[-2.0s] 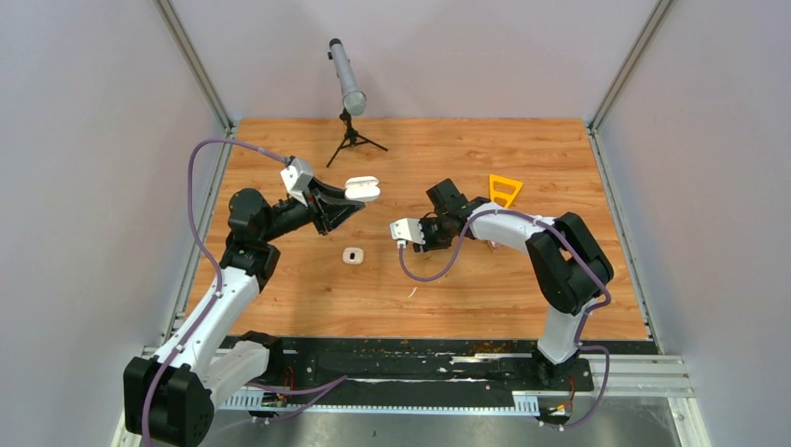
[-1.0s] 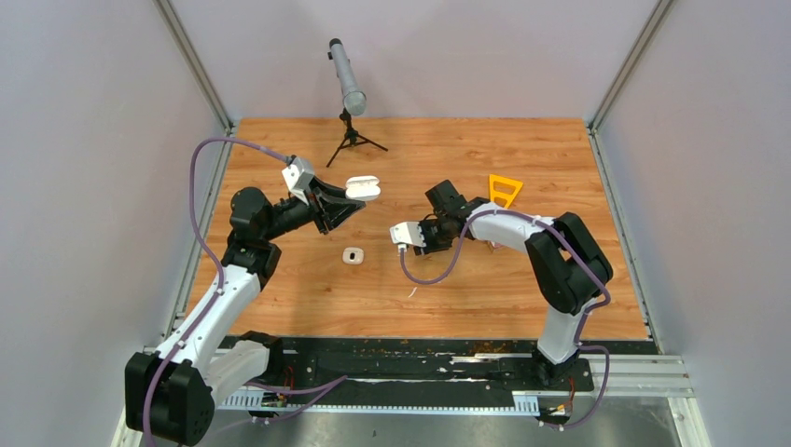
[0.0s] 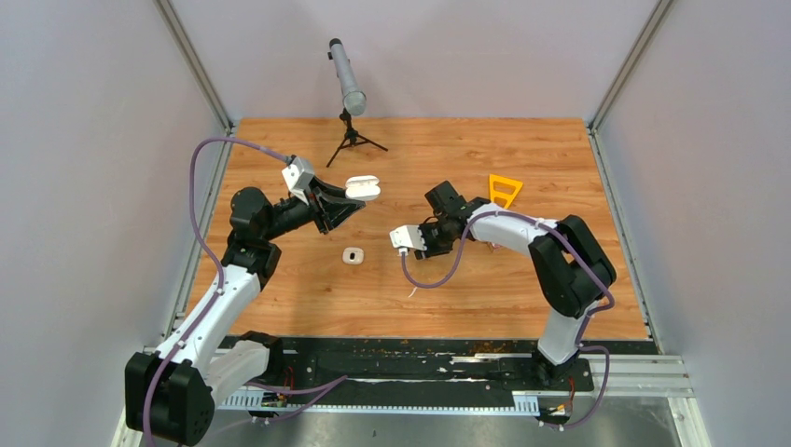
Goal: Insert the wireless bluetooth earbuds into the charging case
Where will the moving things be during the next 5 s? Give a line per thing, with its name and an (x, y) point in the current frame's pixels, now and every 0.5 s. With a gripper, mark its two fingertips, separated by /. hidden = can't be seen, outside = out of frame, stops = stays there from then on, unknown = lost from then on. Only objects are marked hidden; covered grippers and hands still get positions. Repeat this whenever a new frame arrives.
white charging case: (362, 189) (362, 189) (362, 189) (363, 188) (368, 196) (373, 204) (377, 209) (382, 215) stops
white earbud: hidden hidden hidden hidden hidden (414, 215) (406, 217) (396, 217) stops
robot's left gripper: (360, 195)/(364, 201) (360, 195)/(364, 201) (360, 195)/(364, 201) (360, 195)/(364, 201) (362, 198)/(366, 204) (370, 210)/(372, 217) (375, 216)/(377, 224) stops
robot's right gripper: (426, 253)/(423, 245) (425, 252)/(422, 243) (423, 245)/(421, 239) (423, 241)/(423, 240) (418, 222)/(418, 221) (420, 218)/(420, 217) (403, 220)/(403, 219) (397, 218)/(396, 217) stops

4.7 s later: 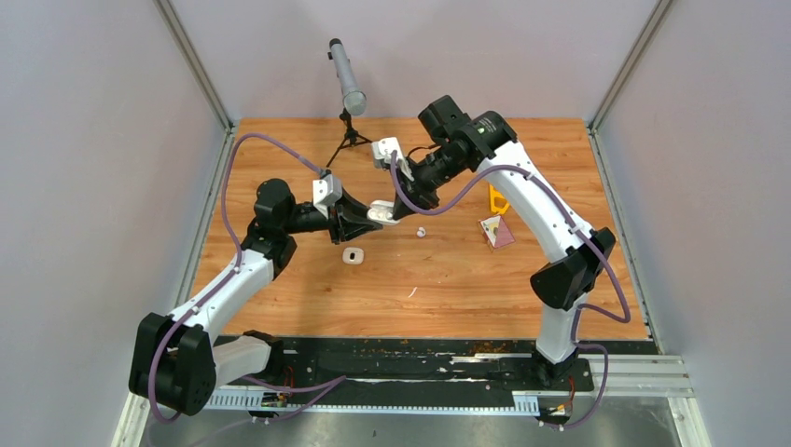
white charging case: (383, 212) (384, 211) (383, 209) (376, 207) (370, 206) (369, 206) stops
white earbud: (391, 216) (391, 215) (391, 212) (385, 212) (378, 211) (377, 210) stops
robot's left gripper: (382, 217)/(383, 225) (381, 216)/(382, 223) (381, 213)/(382, 220) (374, 206)/(376, 213) (366, 213)/(369, 220) (365, 211)/(367, 218) stops
robot's right gripper: (395, 216)/(395, 215) (396, 218)/(394, 211) (423, 225)/(421, 215) (443, 234)/(446, 230) (432, 226)/(439, 226) (422, 223)/(428, 223) (422, 226)/(428, 226) (424, 229)/(430, 229) (423, 233)/(429, 233) (418, 228)/(424, 228) (419, 225)/(425, 225)

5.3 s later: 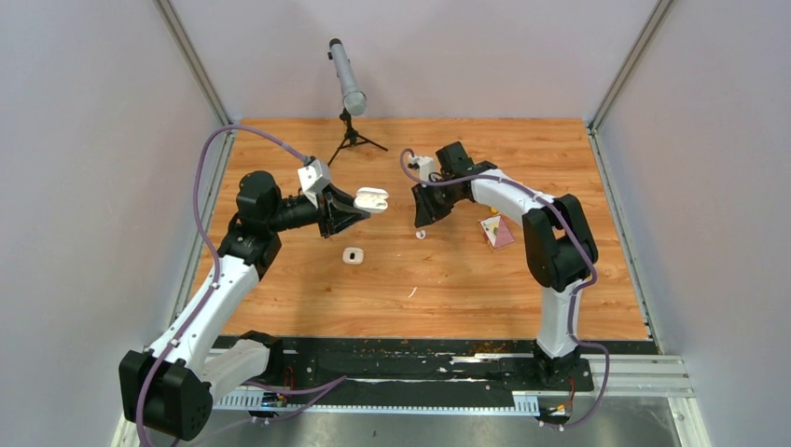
white earbud: (420, 235) (420, 235) (420, 235) (420, 235) (416, 238) (408, 246) stops
robot's right gripper: (417, 225)/(421, 223) (424, 229)/(425, 222) (421, 234)/(426, 233) (417, 231)/(428, 229) (410, 235)/(417, 232) (389, 251)/(396, 245) (395, 229)/(400, 221) (404, 239)/(408, 232) (407, 242)/(411, 235) stops

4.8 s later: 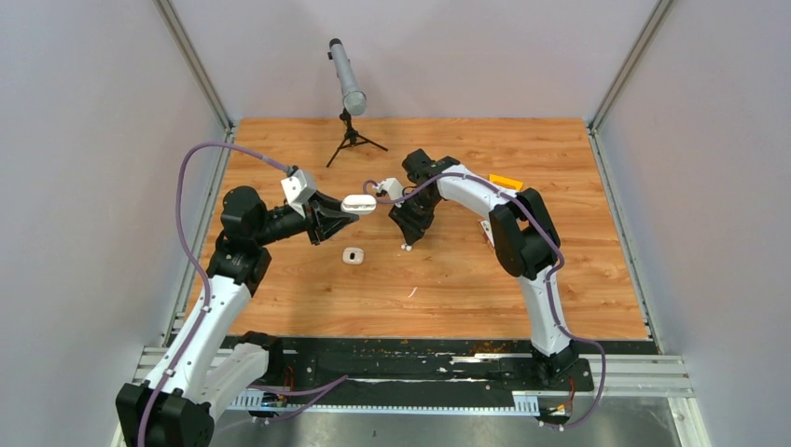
white earbud: (407, 247) hidden hidden hidden hidden (405, 249) (408, 247) (422, 228) (428, 209) (381, 196) (374, 203)
robot's right gripper: (409, 244)/(412, 236) (405, 250)/(409, 243) (405, 251)/(408, 245) (405, 250)/(408, 244) (405, 248)/(406, 245) (405, 248)/(407, 244) (405, 245)/(406, 244) (414, 222)/(414, 221) (434, 203)/(434, 202) (386, 189)/(386, 188) (374, 199)/(374, 198)

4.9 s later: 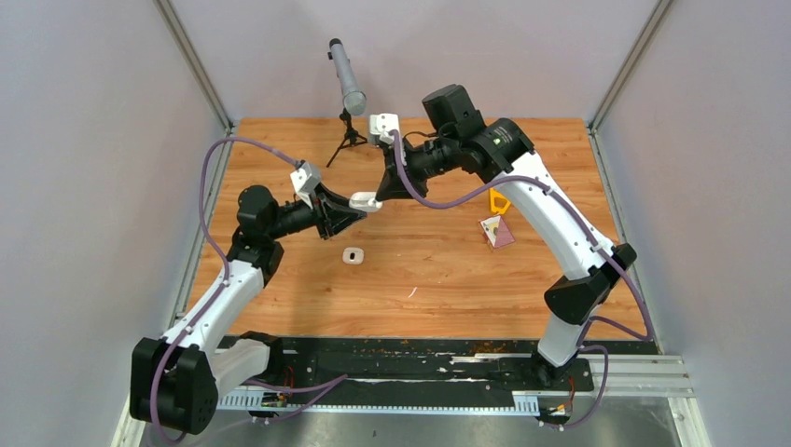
white charging case: (365, 202) (364, 200) (365, 199) (367, 199) (366, 199) (363, 195) (353, 180) (340, 163) stops
white earbud: (372, 206) hidden hidden (374, 204) (374, 203) (371, 198) (361, 183) (349, 165) stops
white earbud: (376, 201) (367, 209) (370, 244) (377, 289) (374, 300) (373, 301) (373, 301) (373, 301) (373, 301) hidden hidden
robot's left gripper: (363, 206)/(366, 212) (363, 203)/(366, 209) (364, 205)/(367, 210) (364, 206)/(367, 212) (364, 205)/(367, 211) (363, 204)/(366, 210) (353, 191)/(356, 196) (338, 172)/(343, 176) stops
robot's right gripper: (377, 198)/(377, 197) (366, 206)/(366, 205) (365, 199)/(365, 198) (365, 194)/(365, 193) (367, 190)/(367, 189) (384, 194)/(384, 191) (409, 251)/(409, 250) (378, 288)/(378, 287) (375, 300)/(376, 299) (378, 298)/(378, 290) (375, 314)/(373, 304)

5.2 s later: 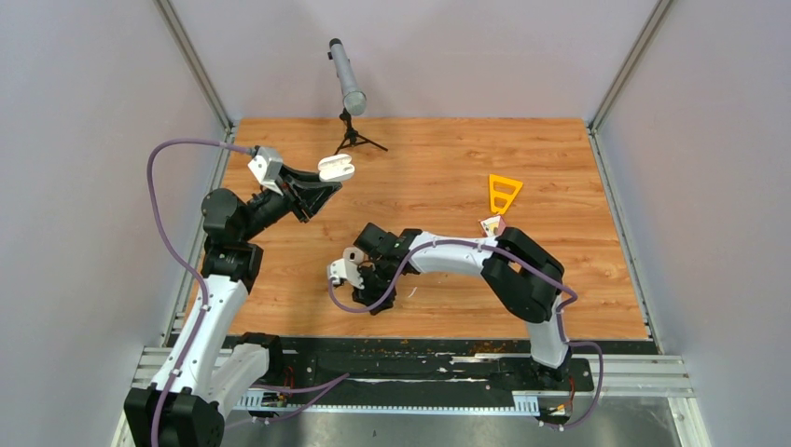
white charging case: (336, 168) (336, 168) (336, 168) (337, 169) (337, 171) (337, 172) (338, 173) (343, 180) (348, 187) (351, 194) (348, 198)
white earbud: (345, 169) (345, 169) (345, 169) (346, 170) (346, 172) (346, 173) (347, 175) (351, 182) (355, 190) (358, 196) hidden
white earbud: hidden (376, 307) (376, 307) (376, 307) (377, 309) (378, 309) (379, 303) (374, 259) (368, 214) (360, 186) hidden
robot's left gripper: (335, 176)/(339, 182) (335, 177)/(339, 182) (335, 177)/(340, 182) (335, 178)/(340, 183) (336, 178)/(340, 183) (336, 181)/(341, 185) (336, 181)/(341, 186) (338, 181)/(342, 186) (344, 190)/(348, 195) (349, 202)/(352, 208) (354, 212)/(357, 219)
robot's right gripper: (373, 313)/(371, 304) (376, 305)/(374, 295) (375, 302)/(374, 294) (376, 303)/(374, 295) (375, 307)/(373, 299) (376, 306)/(376, 303) (378, 307)/(378, 306) (391, 285)/(391, 285) (403, 220)/(402, 219) (357, 187)/(357, 186) (350, 202)/(350, 201)

